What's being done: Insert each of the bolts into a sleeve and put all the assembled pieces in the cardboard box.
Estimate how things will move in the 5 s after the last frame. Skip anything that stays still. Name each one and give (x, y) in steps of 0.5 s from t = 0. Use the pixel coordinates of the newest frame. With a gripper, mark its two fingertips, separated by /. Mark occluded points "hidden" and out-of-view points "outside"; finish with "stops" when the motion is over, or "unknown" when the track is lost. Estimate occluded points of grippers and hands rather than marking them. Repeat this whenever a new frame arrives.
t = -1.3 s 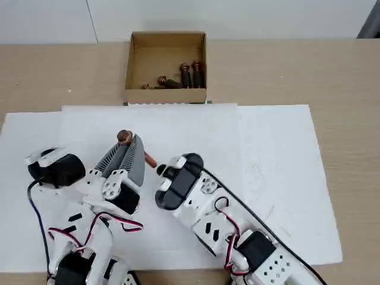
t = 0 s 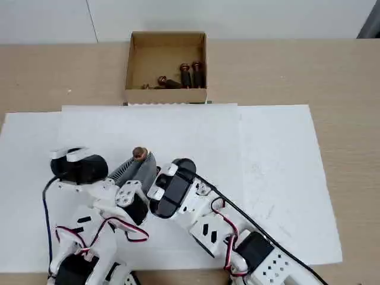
copper-colored bolt: (152, 166) (156, 170) (159, 175) (163, 179) (173, 169) (194, 137) (211, 110) hidden hidden hidden hidden
black cylindrical sleeve: (164, 176) (163, 177) (163, 178) (162, 178) (172, 168) (194, 137) (211, 110) hidden hidden hidden hidden
left gripper: (138, 157)/(150, 153) (140, 157)/(156, 156) (143, 158)/(161, 159) (145, 159)/(167, 163) (131, 152)/(141, 154) (118, 153)/(124, 153) (112, 156)/(118, 156) (114, 157)/(119, 157) stops
right gripper: (159, 180)/(169, 171) (158, 181)/(169, 172) (158, 181)/(169, 172) (158, 182)/(169, 173) (167, 170)/(178, 160) (187, 139)/(200, 132) (198, 106)/(212, 101) (185, 88)/(198, 82) (172, 70)/(184, 64) (168, 62)/(183, 55) (167, 55)/(184, 48)

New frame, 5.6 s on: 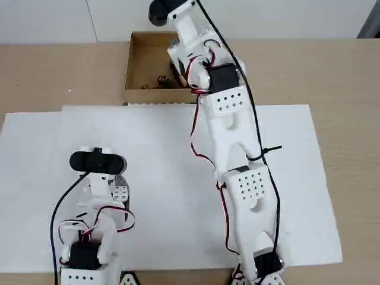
right gripper: (173, 45)/(190, 39) (211, 33)/(226, 28) (263, 45)/(278, 41) (271, 90)/(284, 87) (268, 144)/(277, 141) (259, 162)/(265, 160) (253, 163)/(259, 162) stops

